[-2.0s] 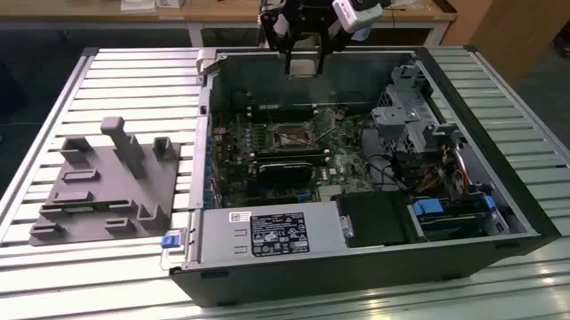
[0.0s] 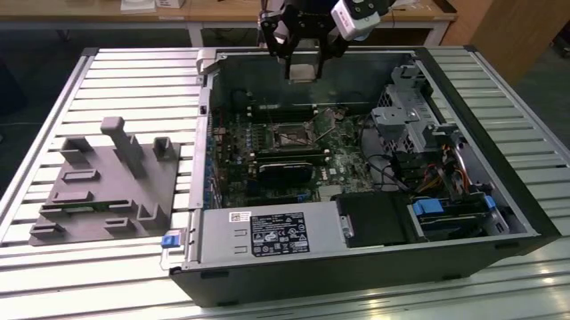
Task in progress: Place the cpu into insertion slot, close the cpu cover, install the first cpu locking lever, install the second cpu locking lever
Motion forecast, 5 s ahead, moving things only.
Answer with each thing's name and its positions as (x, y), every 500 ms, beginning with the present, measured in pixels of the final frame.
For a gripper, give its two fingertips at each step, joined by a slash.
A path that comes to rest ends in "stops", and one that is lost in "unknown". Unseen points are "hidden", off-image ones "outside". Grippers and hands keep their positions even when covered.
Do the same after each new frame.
silver square cpu: (302, 73) (302, 75) (301, 76) (301, 78) (301, 79) (301, 81) (301, 83) (300, 86) (299, 88) (299, 92) (298, 95)
gripper: (315, 82)/(289, 82) (314, 84)/(289, 84) (314, 85)/(289, 85) (314, 87)/(289, 87) (314, 88)/(289, 88) (314, 89)/(289, 90) (313, 91)/(288, 92) (313, 93)/(288, 94) (312, 96)/(288, 96) (311, 99)/(287, 100) (310, 102)/(287, 103)

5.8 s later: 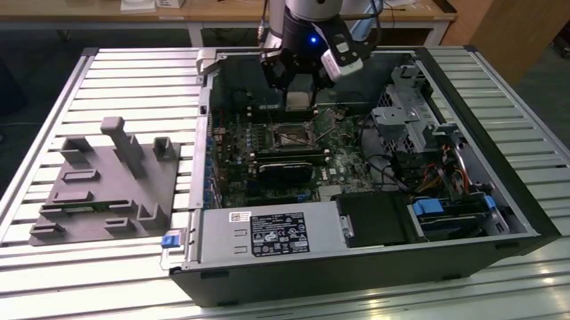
silver square cpu: (297, 101) (297, 104) (297, 108) (297, 111) stops
gripper: (309, 107)/(286, 108) (309, 110)/(286, 111) (308, 114)/(286, 114) (308, 117)/(286, 117) (308, 119)/(285, 119) stops

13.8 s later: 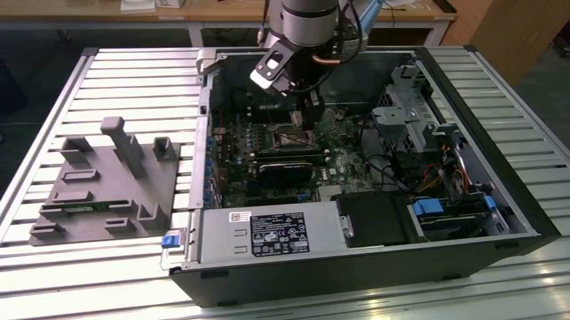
silver square cpu: (301, 117) (300, 120) (298, 122) (297, 125) (296, 126) (295, 127) (294, 128) (293, 129) stops
gripper: (308, 133)/(303, 117) (303, 134)/(298, 118) (302, 137)/(297, 121) (302, 139)/(297, 123) (301, 141)/(297, 125) (299, 142)/(295, 126) (298, 141)/(294, 125) (297, 143)/(293, 127) stops

